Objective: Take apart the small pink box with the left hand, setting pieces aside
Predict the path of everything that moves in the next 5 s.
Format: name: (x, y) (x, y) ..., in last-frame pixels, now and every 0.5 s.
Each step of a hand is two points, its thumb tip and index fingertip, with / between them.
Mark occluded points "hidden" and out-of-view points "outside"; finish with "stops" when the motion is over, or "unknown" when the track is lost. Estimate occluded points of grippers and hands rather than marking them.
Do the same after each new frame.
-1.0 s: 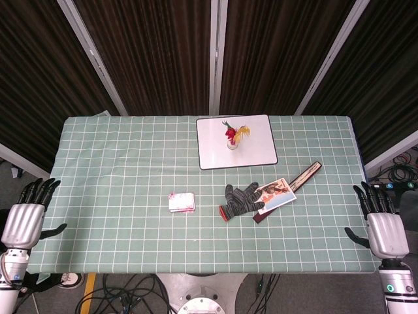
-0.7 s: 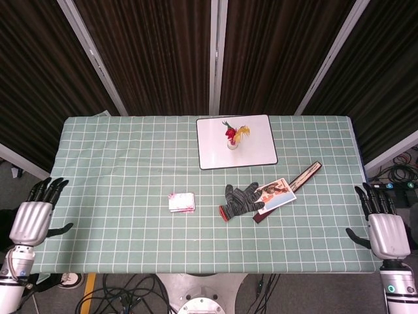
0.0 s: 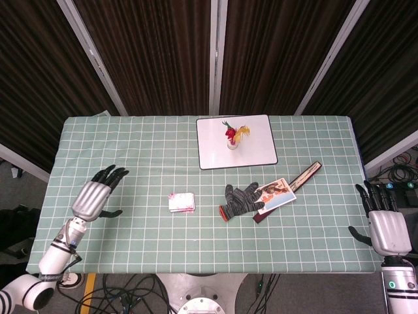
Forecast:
pink patterned card packet: (182, 201) (182, 201) (182, 201) (182, 201) (182, 201) (182, 201) (182, 201) (180, 201) (167, 194) (142, 184) (141, 184)
left robot hand: (122, 211)/(129, 171) (146, 207)/(156, 170) (165, 211)/(174, 175) (177, 215)/(186, 180) (181, 215)/(190, 183) (182, 212)/(190, 184) (183, 212)/(189, 186) (182, 211)/(188, 186) (169, 204)/(174, 179) (144, 194)/(145, 168) (147, 196)/(148, 165)

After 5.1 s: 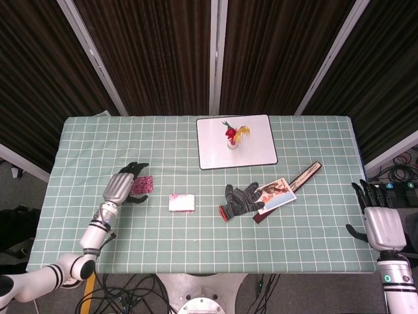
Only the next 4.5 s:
pink patterned card packet: (182, 203) (182, 203) (182, 203) (182, 203) (182, 203) (181, 202) (178, 201) (172, 200) (150, 207) (139, 215)
left robot hand: (148, 196)/(149, 164) (173, 213)/(179, 181) (182, 215)/(186, 183) (182, 215)/(186, 184) (183, 212)/(187, 184) (183, 212)/(186, 185) (179, 211)/(183, 185) (173, 210)/(176, 183) (152, 216)/(154, 191) (139, 226)/(141, 198)

